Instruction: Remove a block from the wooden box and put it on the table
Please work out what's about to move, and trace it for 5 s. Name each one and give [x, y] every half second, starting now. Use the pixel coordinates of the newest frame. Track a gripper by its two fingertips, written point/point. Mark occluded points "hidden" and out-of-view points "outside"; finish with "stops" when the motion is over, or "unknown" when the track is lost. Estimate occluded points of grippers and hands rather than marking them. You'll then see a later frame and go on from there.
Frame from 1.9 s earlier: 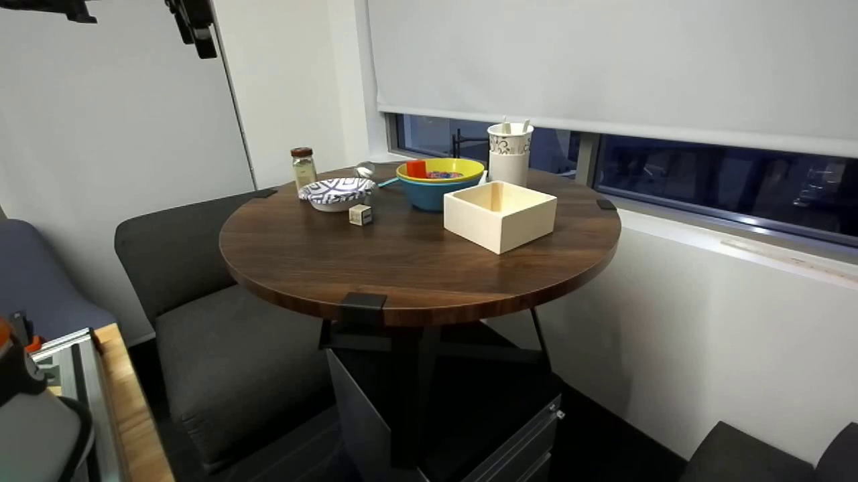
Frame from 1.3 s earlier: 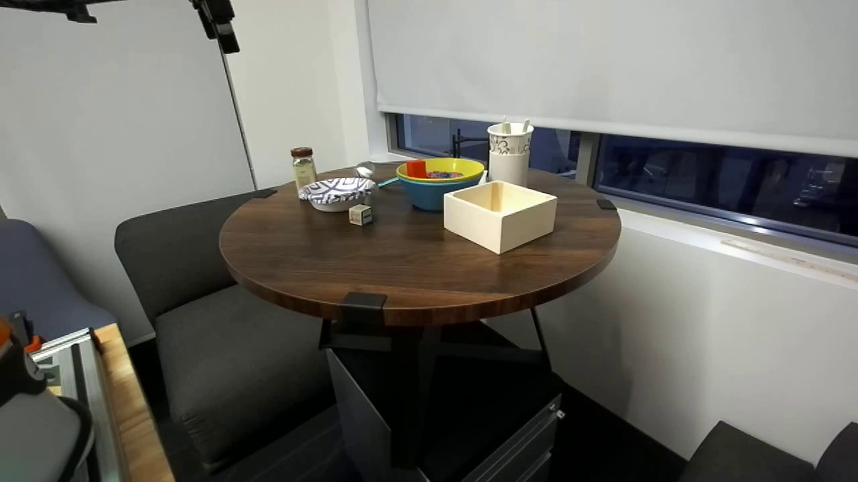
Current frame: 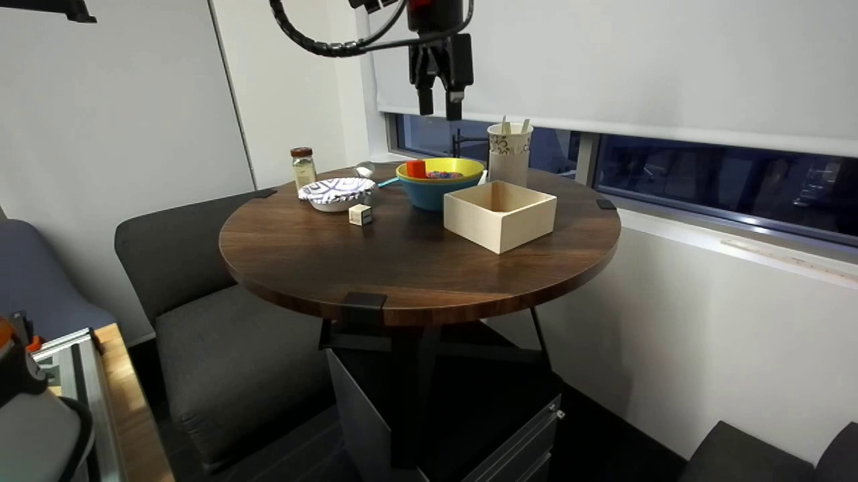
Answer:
gripper: [454, 121]/[428, 116] [487, 146]/[459, 139] [488, 144]/[460, 138] [499, 160]/[468, 152] [516, 193]/[483, 181] [522, 210]/[489, 195] [525, 207]/[492, 193] [518, 203]/[489, 190] [510, 212]/[494, 205] [516, 221]/[494, 211] [519, 222]/[493, 210]

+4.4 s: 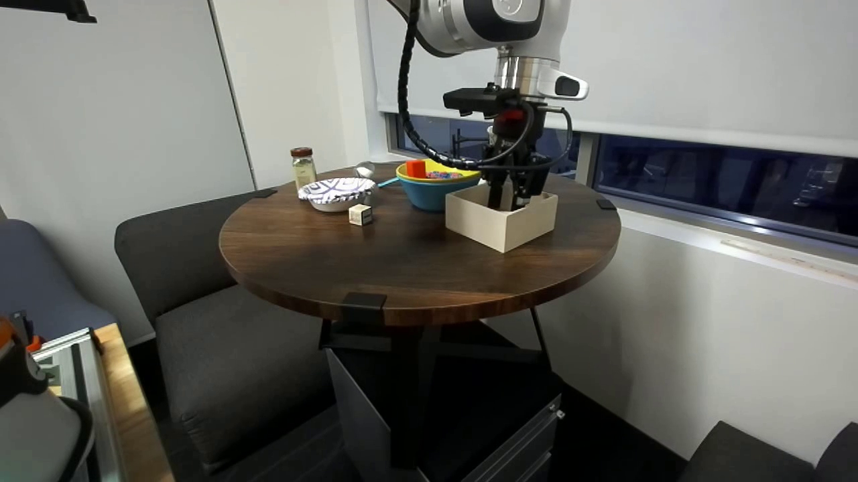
wooden alphabet block with red markings: hidden hidden hidden hidden hidden hidden [505, 210] [484, 179] [434, 180] [393, 198] [389, 204]
gripper: [516, 220]/[494, 210] [518, 222]/[494, 211] [521, 223]/[493, 210] [523, 222]/[498, 211] [521, 227]/[506, 220] [520, 226]/[508, 221] [521, 213]/[508, 208] [509, 176]/[496, 173] [450, 181]/[437, 176] [409, 202]/[396, 196] [403, 202]/[389, 198]

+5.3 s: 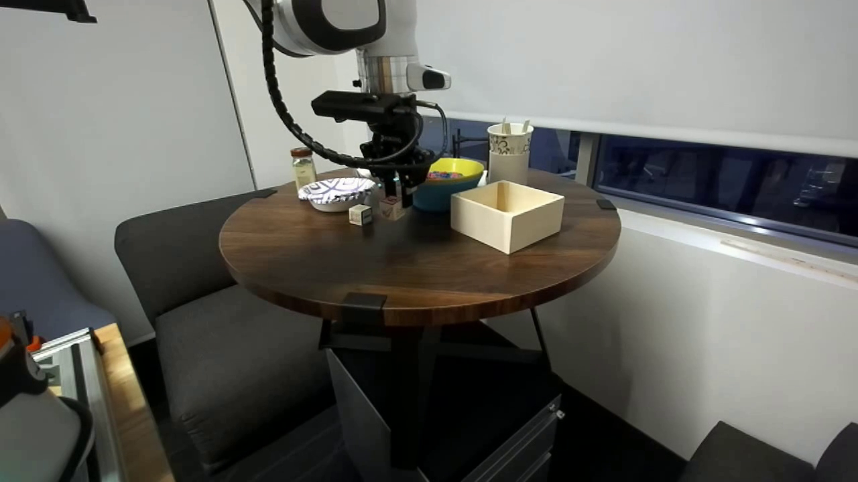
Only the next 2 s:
wooden alphabet block with red markings: [391, 208] [397, 217] stops
gripper: [407, 206]/[392, 203] [410, 216]/[396, 212] [418, 219]/[395, 214] [416, 181]/[375, 173] [412, 97]/[369, 87]

